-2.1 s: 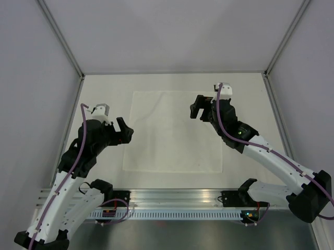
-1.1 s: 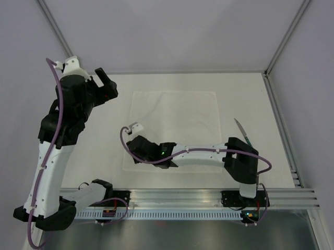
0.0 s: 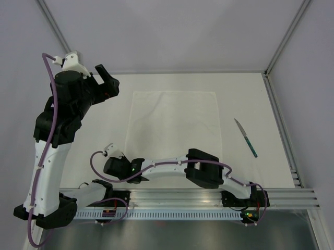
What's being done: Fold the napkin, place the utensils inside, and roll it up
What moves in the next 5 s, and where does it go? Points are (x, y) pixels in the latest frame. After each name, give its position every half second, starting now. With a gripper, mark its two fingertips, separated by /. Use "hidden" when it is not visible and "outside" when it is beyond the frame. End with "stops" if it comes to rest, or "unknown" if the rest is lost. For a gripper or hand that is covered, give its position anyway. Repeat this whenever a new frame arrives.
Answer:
white cloth napkin: (174, 131) (174, 131) (174, 131) (174, 131) (174, 131) (174, 131) (174, 131) (174, 131) (174, 131) (170, 135) (166, 138)
robot's right gripper: (119, 170)/(124, 166) (121, 170)/(124, 168) (119, 168)/(119, 168) (114, 170)/(115, 169) (120, 170)/(123, 167) (121, 169)/(125, 166) (121, 168)/(124, 166) (123, 168)/(125, 166) (124, 167)/(124, 167) (117, 173)/(117, 173) (117, 166)/(117, 166)

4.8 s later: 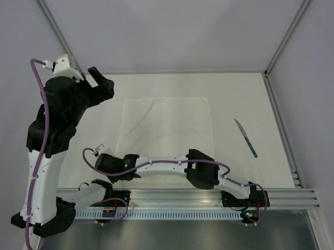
white cloth napkin: (165, 139) (169, 136) (171, 134) (174, 131) (176, 130) (177, 129) (178, 128) stops
robot's left gripper: (91, 89)/(112, 81) (93, 82)/(113, 74) (99, 75)/(118, 65) (112, 73)/(127, 63) (127, 81)/(136, 76) (132, 93)/(139, 88) (133, 94)/(139, 89) (131, 96)/(137, 91) (130, 97)/(136, 92) (129, 98)/(135, 93) (128, 98)/(134, 93)
robot's right gripper: (112, 175)/(112, 175) (126, 145)/(126, 145) (146, 125)/(146, 125) (162, 110)/(162, 110) (171, 108)/(171, 108) (176, 102)/(176, 102) (182, 98)/(182, 98) (187, 96)/(187, 96) (192, 98)/(192, 98) (193, 99)/(193, 99) (194, 106)/(194, 106)

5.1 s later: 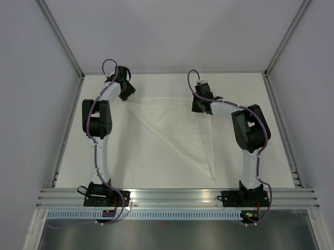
robot's left gripper: (127, 99)/(133, 94) (128, 98)/(135, 91) (139, 91)/(145, 84) (151, 96)/(157, 89) (150, 98)/(156, 91) (149, 99)/(156, 91) (149, 97)/(157, 88) (149, 92)/(157, 83) (150, 96)/(158, 87) stops
robot's right gripper: (194, 109)/(194, 109) (192, 101)/(192, 101) (192, 99)/(192, 99) (192, 99)/(192, 99) (193, 98)/(193, 98) (194, 94)/(194, 94) (193, 93)/(193, 93) (195, 93)/(195, 93) (195, 92)/(195, 92) (197, 90)/(197, 90) (200, 89)/(200, 89)

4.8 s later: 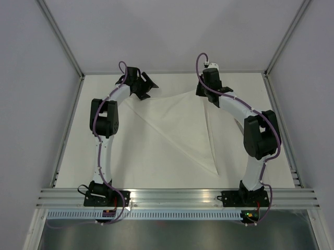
robot's left gripper: (150, 96)/(158, 87) (150, 96)/(158, 87) (150, 95)/(158, 86) (152, 92)/(160, 83) (153, 89)/(160, 81) (160, 111)/(165, 102) (166, 112)/(168, 103) (168, 111)/(170, 102) stops
robot's right gripper: (198, 90)/(198, 90) (200, 92)/(200, 92) (200, 98)/(200, 98) (199, 94)/(204, 95) (201, 92)/(209, 93) (210, 108)/(214, 109) (230, 115)/(237, 119) (245, 134)/(258, 142) (244, 144)/(254, 149) (243, 141)/(248, 143) (242, 140)/(245, 141)

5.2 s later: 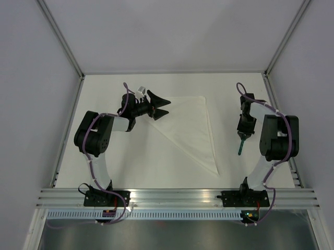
green-handled knife: (244, 134) (237, 128) (228, 119) (216, 112) (181, 110) (167, 121) (166, 128) (165, 132) stops
robot's left gripper: (169, 111)/(170, 102) (169, 112)/(171, 103) (167, 102)/(170, 93) (163, 85)/(167, 75) (138, 77)/(143, 66) (125, 78)/(129, 66) (124, 79)/(128, 67) (123, 80)/(128, 68) (123, 81)/(128, 69) stops
robot's right gripper: (241, 139)/(243, 139) (236, 132)/(236, 132) (226, 124)/(226, 124) (220, 113)/(220, 113) (180, 113)/(180, 113) (168, 123)/(169, 123) (165, 132)/(165, 132) (168, 134)/(168, 134) (168, 134)/(168, 134) (168, 134)/(168, 134) (167, 135)/(170, 133)

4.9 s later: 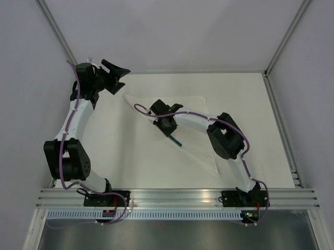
white cloth napkin: (182, 125) (182, 125) (182, 125) (182, 125) (182, 125) (182, 125) (182, 125) (182, 125) (182, 125) (181, 123) (177, 119)
robot's left gripper: (124, 83)/(129, 71) (126, 88)/(130, 76) (131, 98)/(136, 86) (142, 102)/(148, 92) (146, 106)/(152, 97) (149, 109)/(155, 100) (149, 108)/(155, 100) (149, 108)/(155, 100) (149, 108)/(155, 100) (150, 109)/(156, 100) (149, 106)/(155, 97)
robot's right gripper: (167, 135)/(169, 133) (167, 131)/(170, 128) (192, 135)/(197, 134) (208, 158)/(213, 160) (212, 167)/(220, 172) (214, 176)/(221, 181) (213, 170)/(219, 176) (214, 172)/(221, 178) (216, 173)/(217, 175) (212, 155)/(212, 155) (189, 130)/(189, 130)

